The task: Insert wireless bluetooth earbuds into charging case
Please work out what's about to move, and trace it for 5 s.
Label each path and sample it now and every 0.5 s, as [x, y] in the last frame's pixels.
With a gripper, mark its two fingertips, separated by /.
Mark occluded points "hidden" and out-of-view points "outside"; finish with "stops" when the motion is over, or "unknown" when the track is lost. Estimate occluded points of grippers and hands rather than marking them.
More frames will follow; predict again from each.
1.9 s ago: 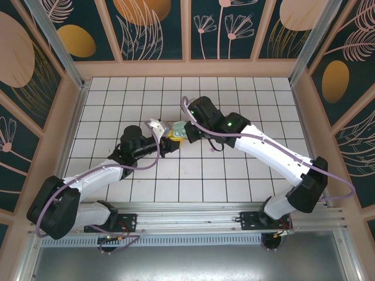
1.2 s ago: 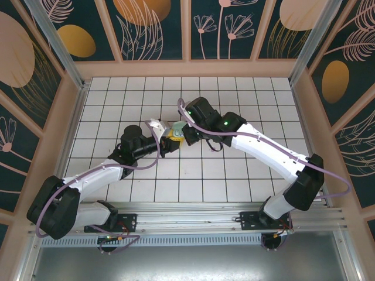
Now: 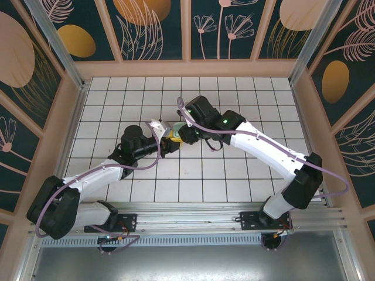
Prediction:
mint green charging case: [180, 130] [180, 128] [189, 125] [196, 122] [199, 122] [199, 123] [198, 123] [197, 121] [196, 121] [189, 123] [167, 124]
robot's left gripper: [180, 132]/[183, 138] [180, 131]/[184, 136] [187, 126]/[190, 131] [199, 126]/[201, 132] [200, 123]/[202, 129] [200, 122]/[202, 128] [199, 121]/[202, 127] [198, 119]/[201, 125] [193, 115]/[202, 126] [172, 114]/[187, 123] [138, 123]/[157, 125]
robot's right gripper: [181, 134]/[185, 131] [182, 131]/[186, 128] [202, 103]/[207, 102] [208, 104]/[211, 105] [204, 108]/[207, 109] [202, 112]/[205, 112] [198, 117]/[203, 118] [198, 118]/[200, 119] [200, 115]/[202, 117] [195, 117]/[197, 120] [166, 121]/[168, 123]

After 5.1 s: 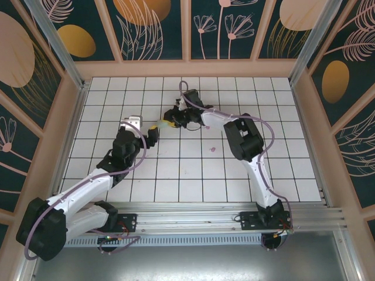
mint green charging case: [162, 124] [152, 129] [149, 130] hidden hidden hidden hidden [149, 130] stops
purple charging case: hidden hidden hidden hidden [234, 126] [235, 126] [237, 127] [238, 128] [237, 130] [233, 135] [221, 135]
robot's left gripper: [134, 124]/[154, 125] [132, 126]/[151, 127] [133, 128]/[152, 128] [136, 127]/[154, 128] [163, 124]/[176, 129] [208, 111]/[218, 119] [212, 118]/[223, 126] [206, 122]/[217, 130] [203, 124]/[214, 132] [199, 126]/[210, 134] [190, 125]/[201, 135]
robot's right gripper: [162, 120]/[165, 122] [148, 126]/[151, 128] [146, 124]/[152, 127] [154, 121]/[161, 124] [204, 112]/[212, 115] [244, 120]/[251, 125] [230, 118]/[240, 120] [228, 125]/[240, 124] [227, 127]/[237, 126] [228, 132]/[234, 132] [221, 127]/[228, 129]

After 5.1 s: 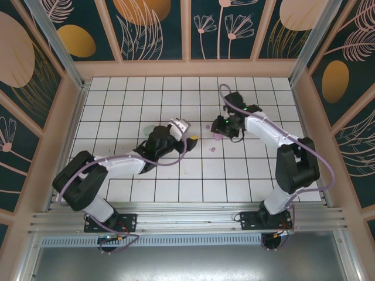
purple charging case: [218, 135] [193, 147] hidden hidden hidden hidden [198, 140] [200, 137] [203, 134] [202, 131] [200, 127]
robot's left gripper: [184, 126]/[196, 135] [163, 137]/[177, 144] [175, 138]/[188, 143] [183, 146]/[195, 150] [183, 148]/[191, 151] [188, 145]/[193, 149] [197, 140]/[201, 145] [199, 139]/[203, 145] [200, 128]/[208, 138] [185, 121]/[195, 132] [188, 121]/[197, 134]
robot's right gripper: [213, 131]/[220, 133] [184, 147]/[192, 148] [192, 133]/[202, 137] [213, 131]/[223, 136] [214, 130]/[223, 135] [208, 128]/[215, 134] [198, 135]/[205, 139] [199, 135]/[201, 136] [199, 130]/[202, 132] [205, 124]/[207, 126] [202, 117]/[204, 120]

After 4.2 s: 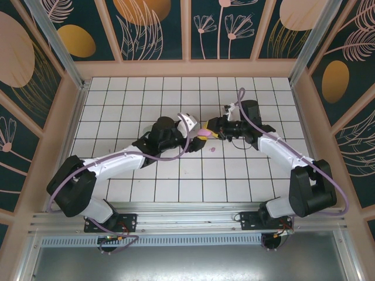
purple charging case: [204, 133] [201, 129] [199, 125] [197, 122] [196, 121] [196, 120] stops
robot's left gripper: [197, 125]/[206, 136] [183, 122]/[193, 134] [193, 119]/[200, 131] [195, 118]/[201, 128] [195, 118]/[200, 126] [196, 121]/[199, 126] [195, 118]/[200, 126] [193, 119]/[198, 127] [193, 119]/[197, 125] [193, 120]/[196, 125] [191, 116]/[194, 121]
robot's right gripper: [204, 127]/[206, 129] [205, 122]/[207, 124] [199, 116]/[200, 120] [198, 117]/[199, 120] [197, 115]/[198, 118] [197, 115]/[198, 118] [195, 116]/[196, 119] [195, 114]/[196, 117] [194, 115]/[195, 118] [199, 109]/[201, 116] [213, 104]/[221, 101]

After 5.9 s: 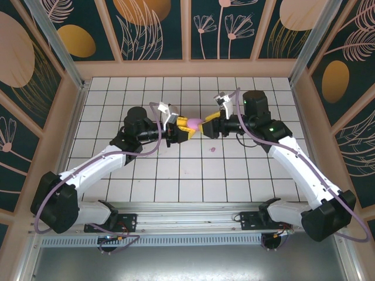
purple charging case: [195, 124] [196, 122] [195, 120] [194, 120] [193, 120] [189, 119] [186, 123] [185, 127] [185, 129] stops
robot's left gripper: [193, 124]/[195, 129] [194, 122]/[195, 127] [193, 120]/[195, 125] [194, 124]/[195, 129] [191, 124]/[193, 129] [187, 123]/[190, 127] [184, 128]/[187, 132] [183, 132]/[186, 136] [183, 133]/[186, 137] stops
robot's right gripper: [198, 127]/[205, 119] [198, 130]/[203, 122] [198, 126]/[205, 119] [199, 114]/[207, 109] [200, 114]/[209, 110] [212, 112]/[221, 112] [216, 128]/[223, 131] [212, 128]/[215, 129] [207, 124]/[211, 126] [205, 127]/[209, 128] [204, 126]/[207, 127]

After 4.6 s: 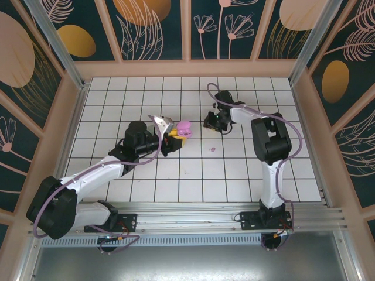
purple earbud: [207, 127] hidden hidden hidden [206, 118] hidden hidden hidden hidden hidden hidden
robot's right gripper: [205, 126]/[209, 127] [203, 127]/[206, 127] [205, 119]/[207, 119] [209, 115]/[211, 115] [201, 120]/[202, 120] [188, 129]/[188, 128] [185, 130]/[185, 130] [182, 129]/[183, 129] [181, 131]/[184, 129] [180, 132]/[185, 129] [185, 126]/[190, 124]

